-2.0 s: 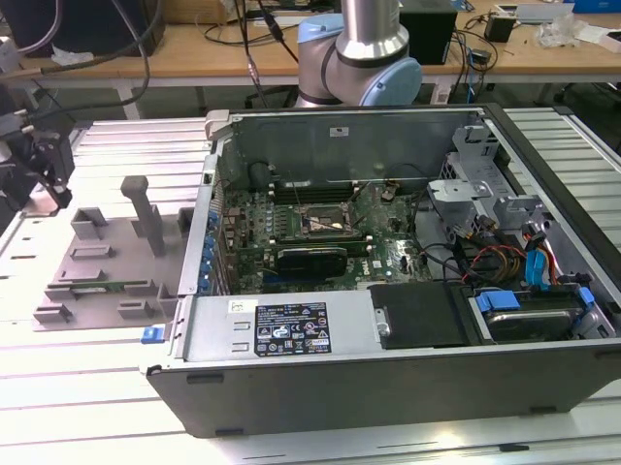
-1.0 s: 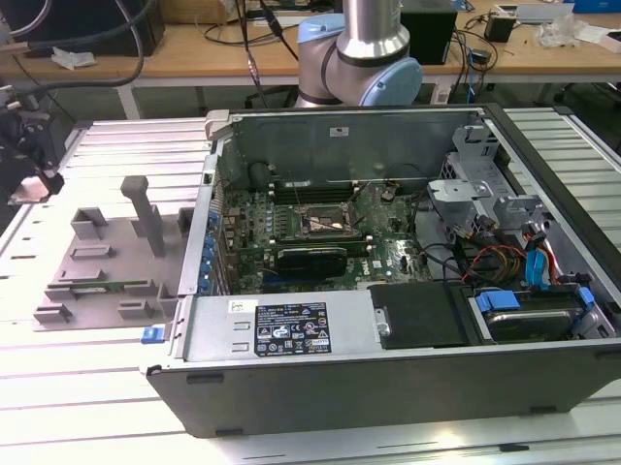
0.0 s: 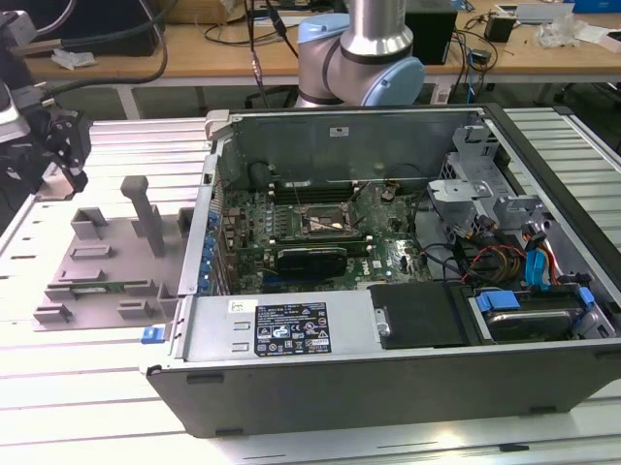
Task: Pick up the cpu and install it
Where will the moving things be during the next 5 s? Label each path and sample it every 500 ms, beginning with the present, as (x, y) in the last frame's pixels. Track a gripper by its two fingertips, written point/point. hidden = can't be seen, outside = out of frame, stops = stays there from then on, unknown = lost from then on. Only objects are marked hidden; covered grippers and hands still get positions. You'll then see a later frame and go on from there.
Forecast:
square silver CPU: (56, 188) (65, 187) (73, 187) (80, 187) (87, 187) (97, 186) (101, 181) (101, 172) (101, 163) (101, 154) (107, 150)
gripper: (80, 186)/(43, 187) (90, 185)/(53, 187) (97, 185)/(60, 187) (104, 185)/(67, 187) (111, 185)/(74, 186) (122, 185)/(86, 186) (122, 179)/(84, 180) (115, 164)/(77, 165) (111, 150)/(71, 151) (120, 149)/(80, 150) (132, 148)/(92, 150)

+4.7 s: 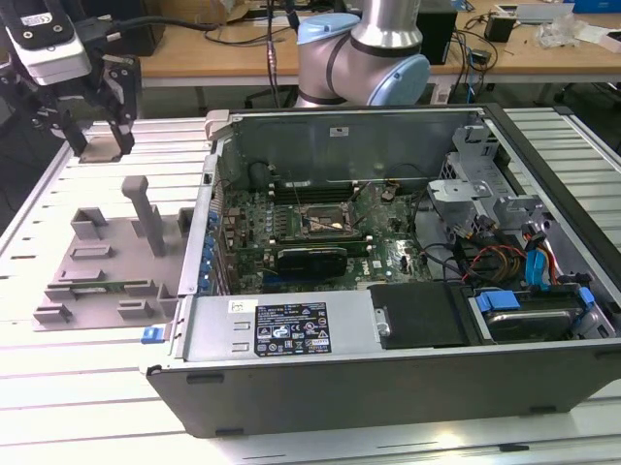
square silver CPU: (101, 150) (111, 150) (120, 149) (130, 148) (140, 148) (149, 148) (159, 147) (167, 147) (176, 146) (190, 146) (204, 145)
gripper: (126, 148)/(86, 150) (137, 148)/(98, 150) (148, 148)/(109, 150) (157, 148)/(117, 149) (165, 148)/(126, 149) (174, 148)/(135, 149) (186, 148)/(146, 149) (189, 147)/(149, 149) (201, 147)/(162, 149) (218, 147)/(179, 148) (228, 147)/(189, 148)

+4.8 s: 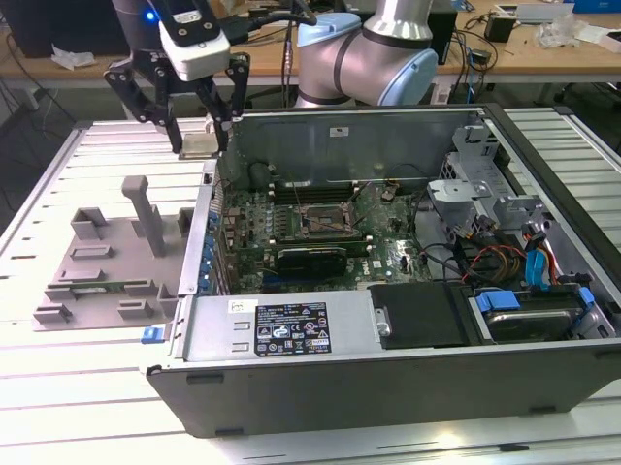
square silver CPU: (199, 145) (213, 145) (227, 144) (242, 143) (262, 142) (282, 141) (301, 144) (314, 148) (319, 153) (325, 157) (331, 162)
gripper: (224, 147)/(185, 148) (235, 147)/(196, 148) (246, 147)/(207, 148) (264, 146)/(226, 148) (288, 146)/(249, 147) (305, 146)/(267, 147) (324, 148)/(286, 149) (344, 154)/(307, 155) (352, 162)/(316, 163) (350, 165)/(315, 166) (347, 167)/(314, 168)

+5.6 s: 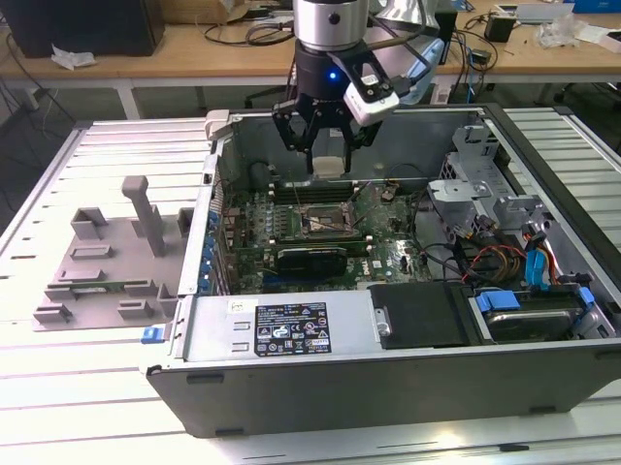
square silver CPU: (328, 167) (324, 174) (324, 180) (325, 187) (325, 189) (326, 192) stops
gripper: (345, 171)/(313, 172) (341, 177)/(310, 179) (340, 184)/(309, 185) (341, 190)/(311, 191) (340, 195)/(310, 196) (340, 199)/(311, 200) stops

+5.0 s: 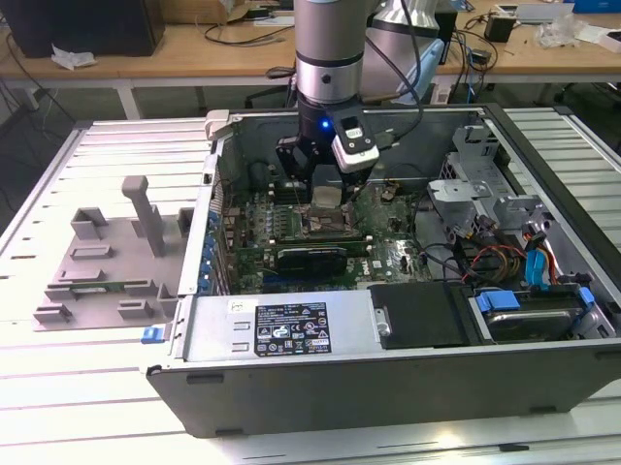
gripper: (342, 202)/(313, 199) (342, 203)/(314, 198) (342, 205)/(314, 198) (341, 206)/(315, 197) (341, 207)/(316, 197) (340, 209)/(317, 196) (339, 211)/(318, 196) (338, 212)/(320, 197) (336, 214)/(321, 197) (334, 216)/(323, 197) (332, 217)/(325, 198)

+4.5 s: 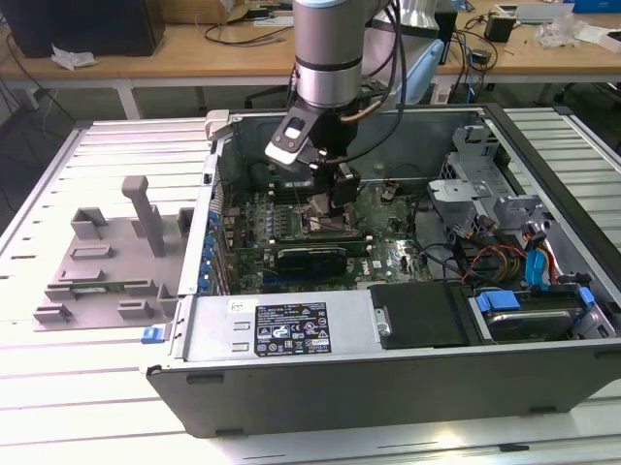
gripper: (334, 216)/(323, 197) (332, 217)/(325, 198) (330, 218)/(327, 199) (329, 219)/(327, 199) (330, 221)/(328, 202) (330, 223)/(327, 204) (329, 222)/(326, 203) (327, 225)/(325, 207) stops

